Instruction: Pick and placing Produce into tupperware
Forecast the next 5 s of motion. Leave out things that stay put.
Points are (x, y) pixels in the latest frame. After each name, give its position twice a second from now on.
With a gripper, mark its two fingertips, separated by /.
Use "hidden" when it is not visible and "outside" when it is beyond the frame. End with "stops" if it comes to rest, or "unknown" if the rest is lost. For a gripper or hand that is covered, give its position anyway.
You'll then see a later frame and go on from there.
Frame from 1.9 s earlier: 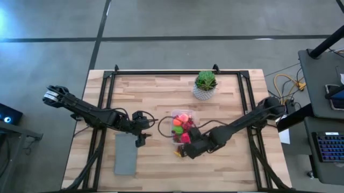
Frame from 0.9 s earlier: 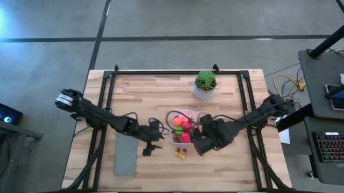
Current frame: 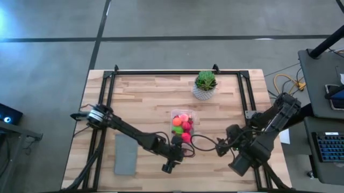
robot's right gripper: (218, 137)/(227, 132) (219, 139)/(228, 134) (220, 140)/(228, 135) (221, 140)/(230, 135) (222, 140)/(230, 135) (222, 140)/(230, 135) (222, 140)/(230, 135) (223, 140)/(231, 135) (226, 143)/(234, 138) (231, 145)/(239, 140) (232, 145)/(239, 141)

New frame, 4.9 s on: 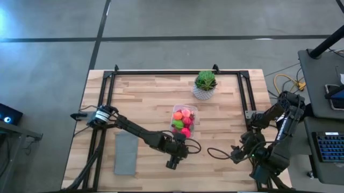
robot's left gripper: (185, 151)/(183, 158) (180, 150)/(178, 158) (184, 147)/(182, 155) (180, 155)/(177, 163) (181, 153)/(178, 160) (179, 155)/(178, 160) (179, 157)/(178, 158) (183, 157)/(183, 157) (185, 123)/(185, 123) (184, 117)/(186, 124) (172, 143)/(172, 152)

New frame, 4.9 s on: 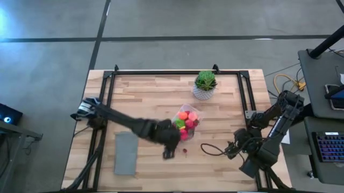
robot's left gripper: (176, 136)/(177, 144) (169, 148)/(170, 157) (157, 144)/(157, 153) (140, 138)/(141, 146) (138, 136)/(139, 145) stops
robot's right gripper: (228, 141)/(236, 136) (221, 149)/(229, 144) (197, 152)/(203, 148) (184, 158)/(190, 153) (181, 157)/(188, 152) (183, 153)/(189, 148) (184, 150)/(189, 147) (185, 150)/(188, 149) (186, 151)/(188, 150) (185, 151)/(187, 150) (183, 126)/(185, 125)

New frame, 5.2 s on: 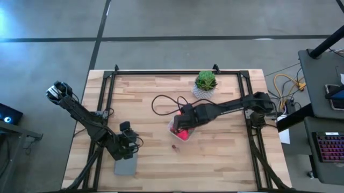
robot's left gripper: (139, 137)/(140, 145) (152, 138)/(150, 146) (169, 143)/(167, 151) (175, 142)/(172, 150) (177, 142)/(175, 150) (176, 143)/(174, 150) (176, 142)/(174, 150) (175, 145)/(173, 153) (176, 145)/(174, 153) (175, 146)/(174, 151) (176, 147)/(175, 150)
robot's right gripper: (185, 123)/(190, 121) (185, 128)/(193, 125) (204, 130)/(212, 128) (206, 130)/(214, 128) (208, 129)/(216, 127) stops

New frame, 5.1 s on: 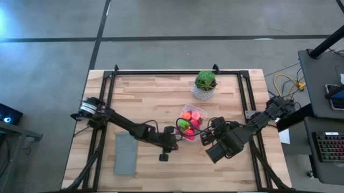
dark red cherry: (176, 147) hidden hidden hidden (189, 122) stops
robot's left gripper: (178, 147)/(177, 149) (187, 130)/(187, 133) (185, 120)/(186, 124) (186, 119)/(187, 126) (173, 128)/(172, 136) (167, 121)/(165, 128) (147, 105)/(144, 112) (136, 102)/(134, 108) (136, 104)/(136, 109) (140, 109)/(141, 114) (140, 111)/(141, 116)
robot's right gripper: (209, 129)/(217, 126) (210, 129)/(218, 125) (210, 129)/(219, 125) (211, 127)/(218, 120) (211, 133)/(214, 124) (221, 124)/(220, 118) (231, 112)/(230, 105) (232, 108)/(230, 103) (227, 114)/(225, 109) (221, 119)/(221, 112) (221, 119)/(221, 112)

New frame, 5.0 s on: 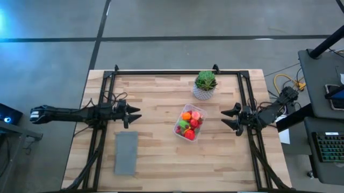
robot's right gripper: (221, 119)/(221, 112) (221, 119)/(221, 112) (221, 119)/(221, 112) (243, 139)/(237, 128) (228, 108)/(230, 98) (251, 90)/(249, 82) (257, 81)/(254, 75) (258, 107)/(250, 99) (266, 118)/(253, 112) (247, 112)/(240, 105) (233, 82)/(233, 75)

